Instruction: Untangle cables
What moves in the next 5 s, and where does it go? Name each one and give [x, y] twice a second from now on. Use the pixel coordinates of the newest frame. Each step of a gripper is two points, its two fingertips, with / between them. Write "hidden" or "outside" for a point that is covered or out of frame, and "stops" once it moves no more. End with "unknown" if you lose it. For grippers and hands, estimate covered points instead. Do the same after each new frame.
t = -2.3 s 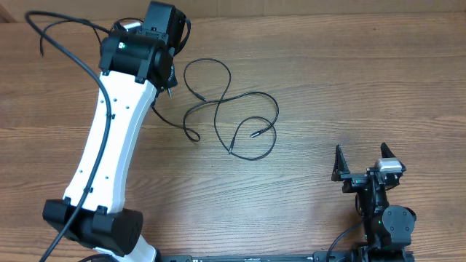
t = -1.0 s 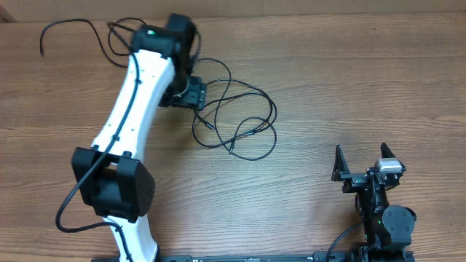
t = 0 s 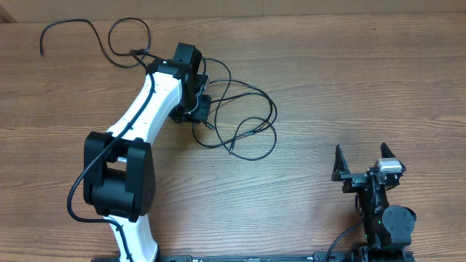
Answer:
thick black cable: [236, 116] [233, 106] [237, 62] [241, 62] [245, 62] [243, 67] [237, 74] [231, 82] [226, 80] [234, 83] [235, 84]
thin black USB cable: [229, 114] [229, 112] [226, 95] [230, 94] [234, 92] stops
robot's left gripper: [196, 118]/[200, 119] [201, 92]/[202, 92] outside outside outside outside outside [208, 58]/[208, 57] [170, 66]/[175, 65] [183, 61]/[202, 60] [217, 59]/[232, 60]

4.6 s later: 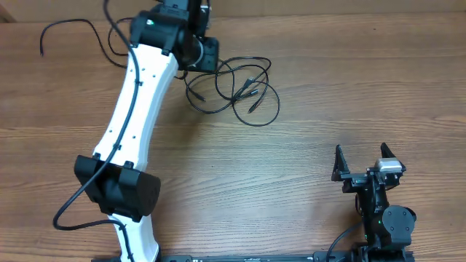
thick black cable: [235, 84] [235, 84] [235, 84] [235, 84] [236, 84] [237, 86] [240, 82] [251, 62] [236, 69] [221, 76] [193, 98]
robot's left gripper: [193, 60]/[212, 60] [221, 65]/[235, 66] [236, 80]/[252, 84] [239, 82]/[253, 86] [245, 79]/[258, 83] [251, 82]/[259, 84] [257, 79]/[257, 79] outside outside outside [175, 9]/[175, 9]

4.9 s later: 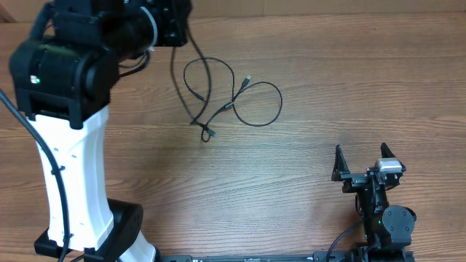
thick black cable: [202, 95] [157, 113] [179, 119] [189, 130] [194, 130] [195, 130] [195, 130] [195, 129] [195, 129] [199, 122] [200, 98]
robot's left gripper: [185, 4]/[185, 4] [133, 45]/[134, 45] [210, 64]/[210, 64] [217, 78]/[244, 83] [204, 84]/[242, 91] [168, 139]/[204, 123] [185, 171]/[209, 148] [195, 184]/[217, 163] [198, 174]/[210, 163] [206, 164]/[206, 164] [230, 64]/[230, 64]

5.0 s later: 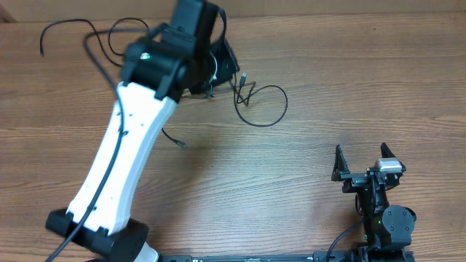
thick black cable: [200, 98] [222, 76] [226, 99] [217, 113] [214, 125] [214, 125] [214, 125] [214, 125] [213, 123] [232, 86] [223, 88]
robot's left gripper: [230, 64]/[230, 64] outside [191, 38]/[192, 38] [189, 62]/[196, 60] [204, 81]/[230, 80] [227, 115]/[246, 120] [237, 138]/[258, 148] [234, 152]/[252, 164] [240, 156]/[240, 156] [278, 61]/[278, 61] [258, 5]/[258, 5]

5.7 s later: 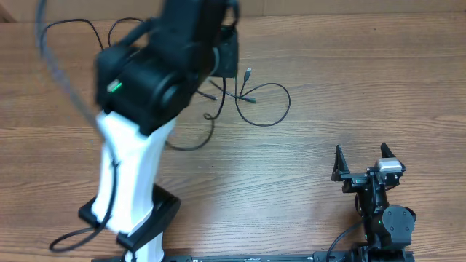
thick black cable: [200, 109] [216, 101] [222, 79] [219, 70] [218, 70] [218, 70] [218, 70] [218, 70] [218, 69] [221, 69] [217, 77]
robot's left gripper: [218, 41]/[219, 41] [228, 83]/[229, 83] [219, 95]/[252, 107] [228, 83]/[261, 99] [214, 53]/[246, 57] [250, 45]/[281, 49] [249, 64]/[273, 65] [254, 73]/[270, 74] [260, 76]/[263, 76] [267, 51]/[267, 51] outside

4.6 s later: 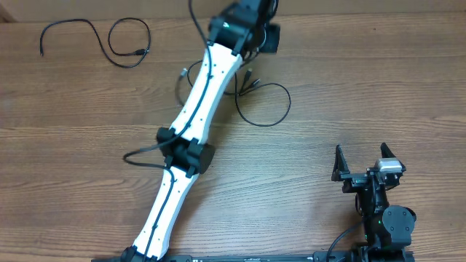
thick black cable: [221, 68] [216, 79] [210, 89] [169, 100] [157, 110] [128, 105] [97, 118] [83, 120] [89, 111] stops
robot's left gripper: [270, 35]/[270, 35] outside outside outside [109, 11]/[109, 10] [56, 10]/[56, 9] [21, 40]/[21, 40] outside outside/[7, 94] [61, 79]/[74, 65] [51, 102]/[69, 83]

